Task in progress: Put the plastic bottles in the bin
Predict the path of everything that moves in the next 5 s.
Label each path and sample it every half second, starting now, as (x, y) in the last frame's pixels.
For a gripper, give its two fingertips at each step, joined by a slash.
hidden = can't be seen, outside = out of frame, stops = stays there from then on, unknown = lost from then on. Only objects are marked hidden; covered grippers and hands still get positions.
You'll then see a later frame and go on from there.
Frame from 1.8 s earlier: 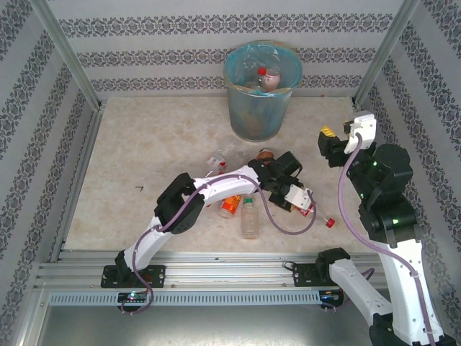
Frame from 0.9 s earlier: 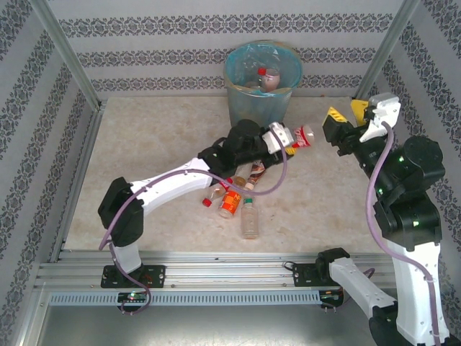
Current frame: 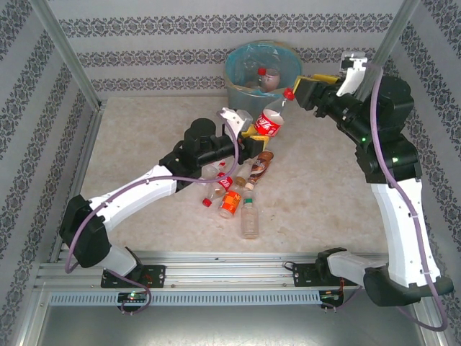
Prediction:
cola bottle with red label: (267, 124) (265, 125) (265, 125) (262, 110) (265, 96) (271, 84) (273, 80) (272, 83) stops
robot's left gripper: (258, 129)/(266, 137) (259, 132)/(265, 140) (259, 131)/(266, 139) (249, 121)/(263, 137) (201, 102)/(229, 120) (203, 110)/(230, 126) (207, 112)/(233, 128) (212, 116)/(237, 131) (205, 123)/(228, 133) (209, 158)/(226, 164) (229, 206)/(248, 217)
robot's right gripper: (297, 79)/(313, 78) (284, 86)/(295, 87) (280, 89)/(290, 90) (277, 78)/(283, 78) outside (280, 32)/(287, 31) (272, 65)/(278, 64) (268, 70)/(281, 69) (261, 49)/(283, 44) (266, 108)/(286, 102) (295, 117)/(320, 113)

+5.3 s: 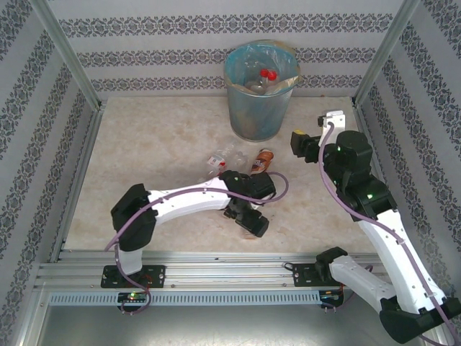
clear bottle with green neck band: (249, 216) (249, 214) (249, 214) (247, 213) (251, 163) (247, 150) (248, 136) (251, 83) (254, 72) (253, 81) hidden
robot's left gripper: (239, 219)/(258, 231) (242, 219)/(260, 231) (242, 220)/(257, 230) (242, 221)/(253, 231) (237, 176)/(247, 187) (237, 158)/(247, 170) (236, 156)/(247, 171) (200, 136)/(228, 156) (179, 133)/(210, 149) stops
robot's right gripper: (297, 131)/(320, 128) (304, 134)/(329, 132) (301, 133)/(326, 130) (303, 130)/(328, 128) (296, 119)/(320, 115) (252, 130)/(267, 124) (251, 124)/(255, 122) (257, 38)/(265, 36) (248, 43)/(257, 41) (245, 67)/(253, 65) (244, 75)/(251, 73)

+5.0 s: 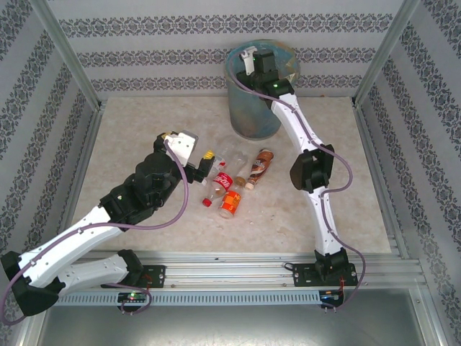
bottle with orange label: (232, 199) (232, 199) (232, 199) (232, 199) (234, 198) (237, 197) (241, 187) (240, 156) (237, 150) (233, 149) (231, 148)
brown coffee bottle: (260, 167) (260, 167) (260, 167) (260, 167) (260, 167) (260, 167) (270, 170) (276, 171) (272, 170) (267, 169) (274, 170)
robot's left gripper: (178, 136)/(208, 151) (177, 136)/(208, 150) (186, 135)/(214, 148) (215, 175)/(233, 188) (224, 197)/(240, 210) (223, 206)/(237, 218) (223, 201)/(234, 211) (225, 159)/(237, 172) (226, 156)/(237, 170) (224, 153)/(236, 167) (224, 151)/(235, 165)
robot's right gripper: (244, 75)/(251, 73) (239, 66)/(255, 62) (236, 48)/(253, 43) (274, 106)/(293, 102) (293, 114)/(313, 112) (289, 115)/(309, 114) (289, 115)/(309, 114) (256, 118)/(272, 110) (241, 123)/(247, 115) (236, 124)/(245, 112) (231, 123)/(233, 119)

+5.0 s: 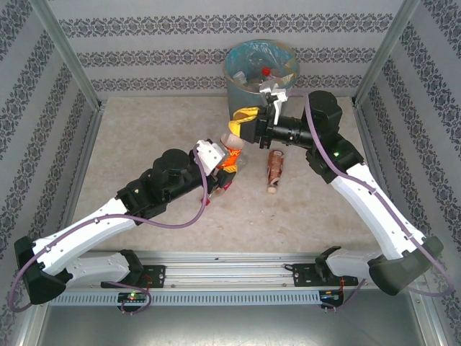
bottle with orange label: (231, 148) (229, 123) (233, 103) (243, 83) (257, 53) (262, 77) (263, 79) (269, 78) (275, 78) stops
robot's left gripper: (224, 151)/(235, 165) (213, 141)/(235, 163) (202, 137)/(228, 158) (196, 137)/(222, 157) (195, 138)/(222, 157) (192, 142)/(218, 160) stops
robot's right gripper: (231, 123)/(233, 119) (232, 100)/(236, 95) (228, 85)/(234, 77) (225, 81)/(231, 72) (253, 29)/(263, 24) (257, 52)/(265, 50) (257, 57)/(266, 54) (263, 54)/(271, 52) (272, 45)/(280, 42) (275, 59)/(283, 57) (257, 46)/(281, 40)

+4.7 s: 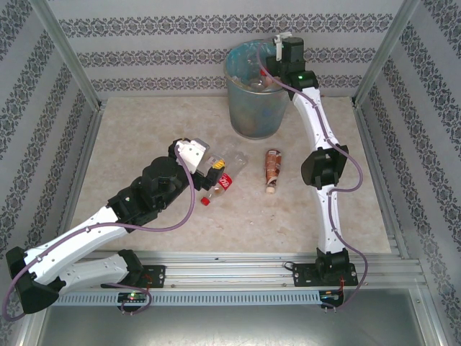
bottle with orange label: (278, 81) (275, 80) (272, 80) (269, 80) (269, 80) (269, 80) (269, 80) (269, 80) hidden (269, 81) (268, 84)
cola bottle with red label: (225, 178) (226, 178) (226, 178) (227, 178) (230, 180) (231, 167) (228, 158) (225, 149) (225, 140) (243, 76) (256, 57)
robot's left gripper: (194, 143)/(220, 160) (196, 144)/(221, 161) (211, 173)/(228, 187) (215, 182)/(230, 193) (216, 188)/(229, 197) (216, 179)/(228, 187) (209, 166)/(220, 178) (213, 164)/(223, 177) (213, 162)/(223, 176) (195, 149)/(218, 169) (192, 147)/(217, 166)
robot's right gripper: (272, 60)/(286, 57) (255, 26)/(282, 19) (255, 89)/(278, 82) (276, 110)/(300, 106) (276, 111)/(301, 107) (282, 110)/(307, 106) (259, 107)/(282, 97) (227, 114)/(241, 104) (224, 112)/(231, 106) (243, 48)/(259, 39) (256, 24)/(271, 16)

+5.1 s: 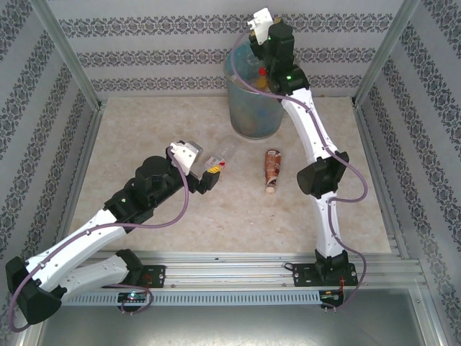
clear bottle with green neck band: (244, 86) (244, 84) (244, 84) (244, 84) (243, 85) (221, 87) (215, 87) (215, 87) (215, 87) hidden hidden
bottle with orange label: (267, 84) (267, 86) (266, 86) (264, 87) (261, 88) (240, 91) (235, 92) (235, 93) (236, 91) hidden hidden
cola bottle with red label: (257, 58) (271, 71) (271, 72) (269, 73) (266, 76) (250, 80) (246, 83) hidden hidden (251, 74) hidden
bin with blue liner: (260, 89) (260, 89) (260, 89) (260, 89) (259, 89) (240, 92) (235, 92) stops
robot's left gripper: (193, 148)/(217, 166) (194, 149)/(219, 166) (194, 151)/(218, 168) (194, 151)/(218, 168) (194, 152)/(218, 169) (195, 153)/(219, 171) (193, 152)/(217, 169) (189, 153)/(214, 169) (180, 151)/(206, 166) (173, 150)/(201, 164) (169, 150)/(197, 164)
robot's right gripper: (260, 31)/(275, 24) (271, 45)/(286, 39) (272, 47)/(287, 42) (270, 50)/(284, 44) (263, 52)/(276, 45) (241, 58)/(263, 46) (223, 67)/(244, 54) (225, 75)/(242, 64) (221, 61)/(235, 50) (216, 67)/(230, 54) (200, 76)/(220, 59)

